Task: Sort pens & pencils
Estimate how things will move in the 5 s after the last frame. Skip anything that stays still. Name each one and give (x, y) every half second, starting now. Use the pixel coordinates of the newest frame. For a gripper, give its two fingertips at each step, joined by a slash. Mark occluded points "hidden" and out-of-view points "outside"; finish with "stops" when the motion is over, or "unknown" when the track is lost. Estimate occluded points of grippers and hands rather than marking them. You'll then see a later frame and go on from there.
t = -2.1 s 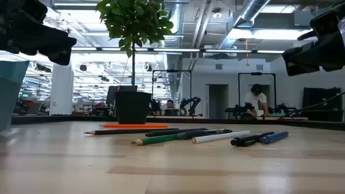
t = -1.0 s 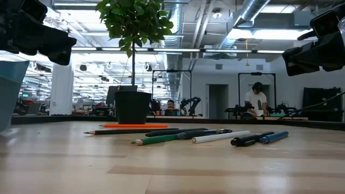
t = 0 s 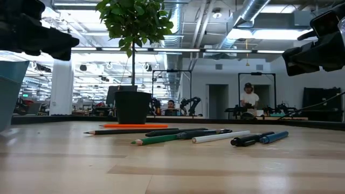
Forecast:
robot's left gripper: (77, 43)/(71, 40) (78, 43)/(71, 40) (77, 44)/(71, 39) (77, 44)/(71, 39) (77, 45)/(72, 38) (78, 45)/(72, 38) (78, 45)/(72, 38) (78, 45)/(72, 38) (82, 34)/(77, 27) (88, 24)/(86, 17) (95, 29)/(94, 24)
robot's right gripper: (296, 58)/(290, 60) (295, 58)/(290, 60) (296, 58)/(290, 60) (295, 57)/(290, 58) (292, 42)/(287, 45) (292, 42)/(287, 45) (291, 38)/(286, 42) (289, 40)/(284, 43) (289, 4)/(284, 8) outside/(269, 3) (252, 17)/(251, 20)

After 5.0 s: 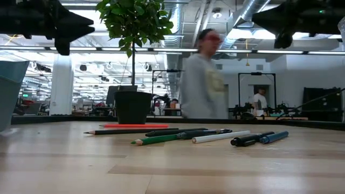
robot's left gripper: (95, 29)/(94, 24) (109, 39)/(108, 34) (114, 58)/(114, 55) (113, 80)/(113, 77) (115, 93)/(114, 92) (115, 93)/(116, 91) (115, 93)/(115, 91) (117, 92)/(117, 90) (123, 102)/(124, 100) (125, 115)/(125, 113) (126, 113)/(127, 112)
robot's right gripper: (252, 17)/(251, 20) (232, 49)/(232, 51) (229, 59)/(229, 61) (230, 58)/(230, 60) (232, 65)/(232, 66) (232, 67)/(232, 68) (232, 66)/(232, 67) (232, 66)/(232, 67) (234, 72)/(234, 73) stops

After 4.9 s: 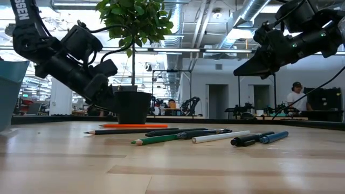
robot's left gripper: (126, 112)/(127, 112) (125, 114)/(126, 113) (128, 114)/(130, 113) (134, 127)/(136, 127) (134, 131)/(135, 130) (132, 133)/(133, 132) (130, 134)/(131, 134) stops

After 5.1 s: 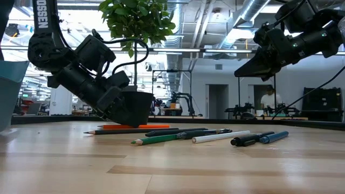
orange pencil: (134, 126) (134, 126) (134, 126) (134, 126) (134, 126) (137, 125) (147, 118) (155, 104) (145, 77) (135, 111) (128, 121)
robot's left gripper: (130, 135)/(130, 135) (130, 134)/(130, 134) (130, 134)/(130, 134) (130, 134)/(130, 134) (135, 129)/(135, 129) (138, 125)/(138, 125) (149, 117)/(149, 117) (159, 104)/(159, 104) (144, 60)/(144, 60) (123, 47)/(123, 47) (114, 67)/(114, 67)

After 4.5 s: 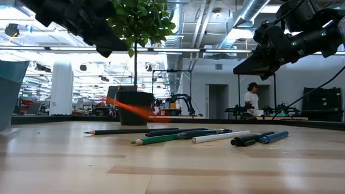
orange pencil: (135, 110) (129, 121) (122, 131) (68, 143) (44, 147) stops
robot's left gripper: (125, 47)/(125, 47) (114, 66)/(114, 66) (110, 80)/(108, 77) (77, 80)/(70, 76) (96, 86)/(91, 83) (119, 105)/(118, 104) (137, 114)/(138, 114) (136, 113)/(137, 112) (139, 111)/(141, 110) (145, 106)/(146, 105) (148, 104)/(150, 103)
robot's right gripper: (234, 70)/(234, 72) (234, 70)/(234, 72) (235, 62)/(234, 65) (235, 55)/(234, 57) (215, 67)/(215, 69) (206, 69)/(207, 70) (212, 74)/(212, 75) stops

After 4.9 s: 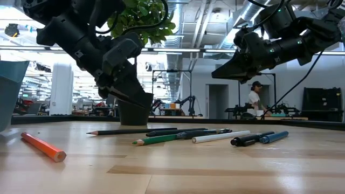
black pencil: (132, 131) (119, 130) (107, 129) (104, 129) (104, 129) (104, 129) (104, 129) (105, 129) (110, 129) (114, 129) (115, 129)
robot's left gripper: (148, 104)/(149, 103) (163, 130)/(165, 131) (155, 120)/(158, 121) (135, 108)/(138, 110) (124, 110)/(128, 111) (123, 113)/(127, 113) (112, 120)/(117, 120) (113, 126)/(118, 126) (117, 134)/(122, 134) (121, 134)/(122, 134) (121, 134)/(122, 134)
robot's right gripper: (213, 74)/(213, 76) (212, 73)/(212, 75) (215, 80)/(215, 82) (218, 81)/(217, 82) (220, 80)/(220, 82) (221, 80)/(220, 82) (223, 75)/(222, 78) stops

